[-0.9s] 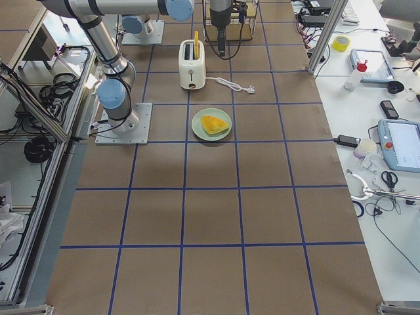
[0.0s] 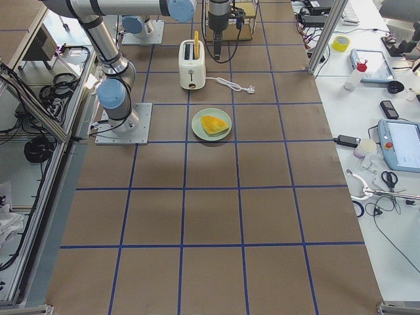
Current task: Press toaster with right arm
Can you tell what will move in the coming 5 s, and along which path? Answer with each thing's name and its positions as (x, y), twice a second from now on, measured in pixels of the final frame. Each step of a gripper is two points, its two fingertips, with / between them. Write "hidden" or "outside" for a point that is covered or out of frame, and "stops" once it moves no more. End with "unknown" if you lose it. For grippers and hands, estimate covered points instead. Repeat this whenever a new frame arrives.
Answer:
robot's right gripper: (218, 46)/(217, 59) (218, 45)/(217, 59) (218, 46)/(217, 59) (217, 48)/(216, 60) (211, 57)/(211, 58) (204, 60)/(204, 60) (197, 63)/(197, 63) (192, 66)/(192, 66) (188, 70)/(188, 70) (187, 70)/(187, 70) (186, 72)/(186, 72)

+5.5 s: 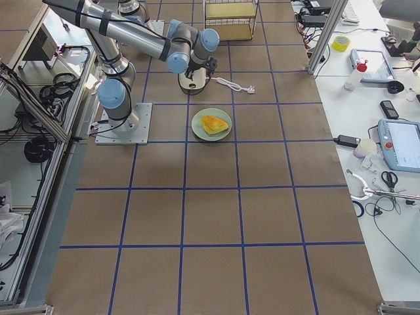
robot's right gripper: (186, 74)/(186, 75) (188, 77)/(187, 77) (188, 78)/(188, 78) (188, 78)/(188, 78) (189, 77)/(189, 77) (189, 78)/(189, 78) (192, 76)/(192, 76) (195, 66)/(194, 67) (208, 54)/(204, 67) (223, 47)/(219, 61) (228, 47)/(226, 60)

